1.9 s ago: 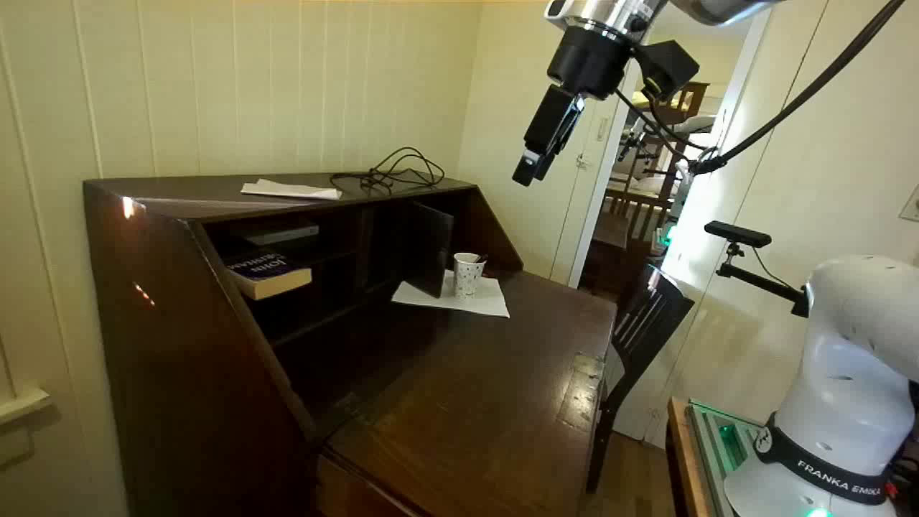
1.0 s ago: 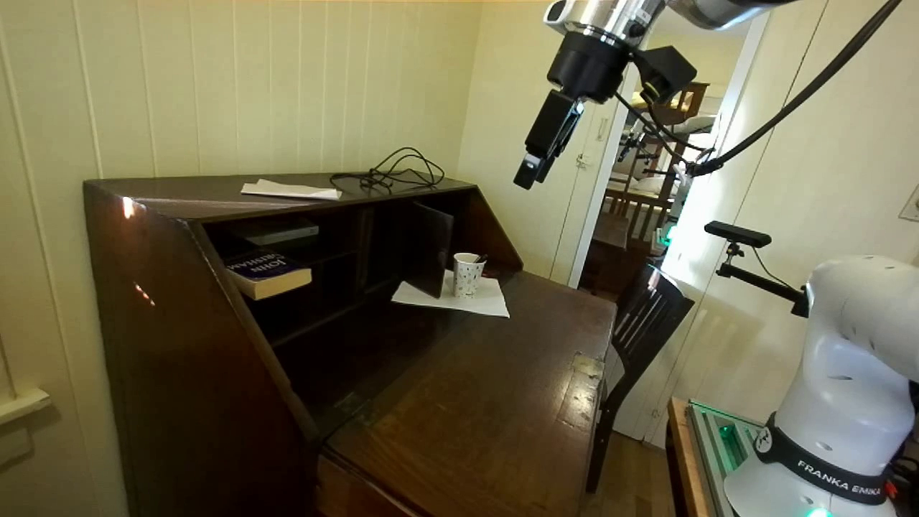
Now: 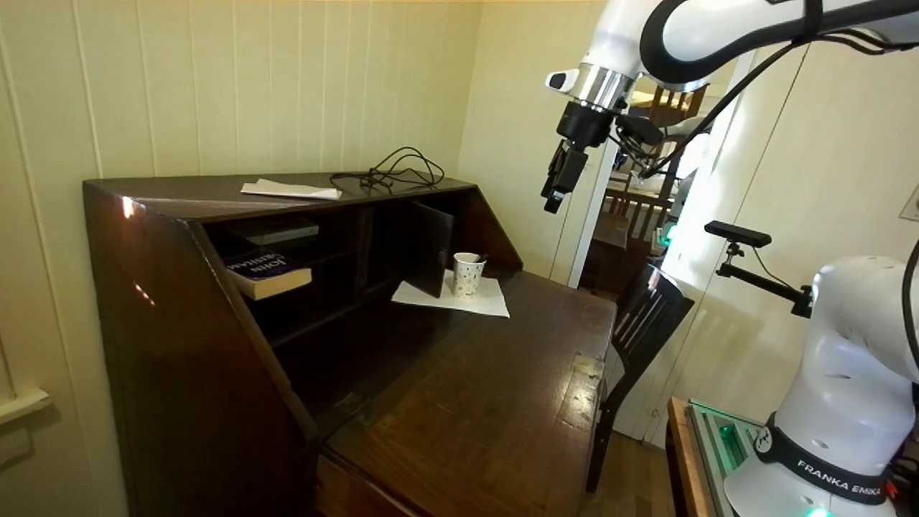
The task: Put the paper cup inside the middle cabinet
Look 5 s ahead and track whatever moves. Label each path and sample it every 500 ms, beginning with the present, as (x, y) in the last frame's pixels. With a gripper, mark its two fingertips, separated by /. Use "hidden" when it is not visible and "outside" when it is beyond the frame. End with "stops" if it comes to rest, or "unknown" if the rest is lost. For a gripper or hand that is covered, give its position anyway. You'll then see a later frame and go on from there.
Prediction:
gripper: (546, 197)/(548, 211) (545, 197)/(548, 211) (533, 204)/(543, 222) (535, 221)/(556, 240) (528, 224)/(548, 243) (510, 228)/(526, 250) (488, 236)/(505, 257) (477, 239)/(495, 259) (475, 240)/(494, 260) (477, 249)/(493, 266) (477, 264)/(485, 271)

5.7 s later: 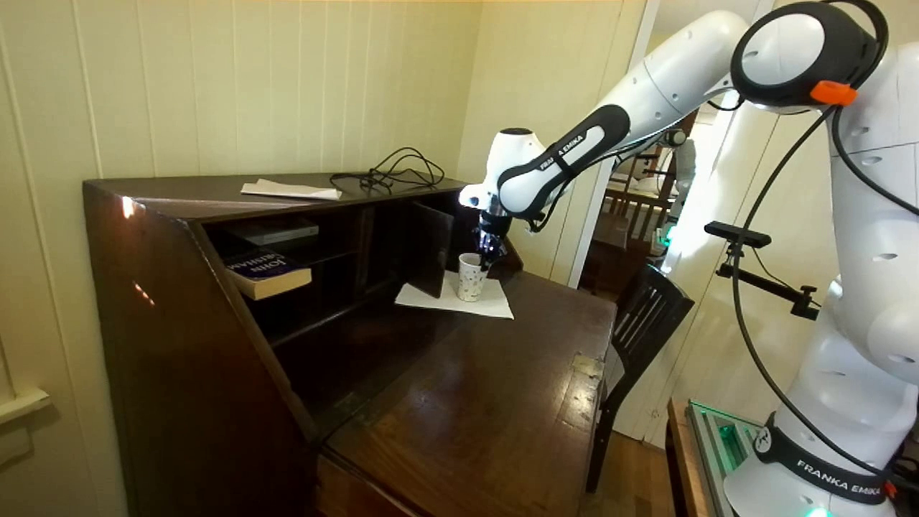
white patterned paper cup: (472, 277) (481, 268) (471, 260) (450, 244) (432, 245) (417, 244) (407, 241) (396, 244) (388, 248) (384, 244) (378, 249)
gripper: (484, 269)/(484, 269) (497, 260)/(497, 261) (489, 257)/(489, 257) (467, 237)/(468, 237) (442, 247)/(443, 247) (436, 240)/(437, 240) (418, 236)/(418, 237) (414, 240)/(414, 240) (405, 246)/(406, 246) (400, 243)/(401, 243) (391, 241)/(392, 242)

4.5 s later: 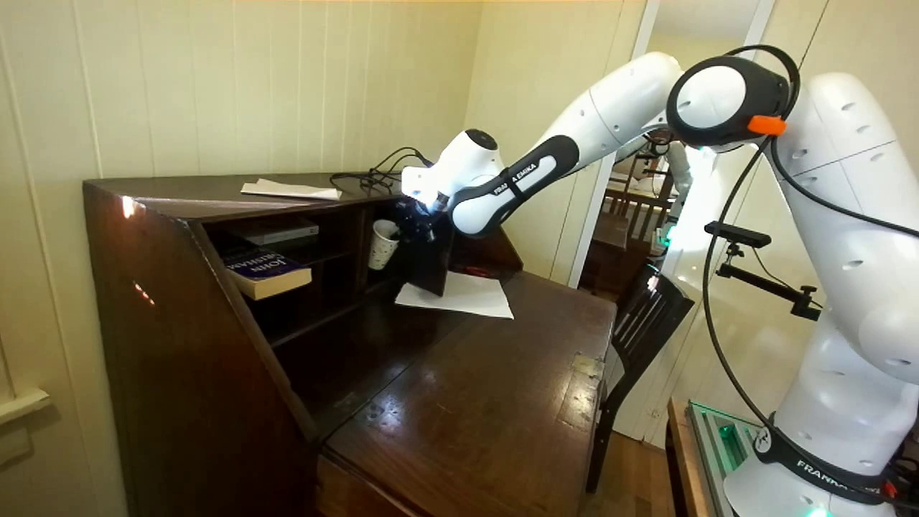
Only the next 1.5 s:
white patterned paper cup: (383, 244) (378, 250) (376, 260) (376, 261)
gripper: (399, 242)/(400, 242) (391, 242)/(392, 243) (383, 239)/(397, 254) (381, 232)/(406, 256)

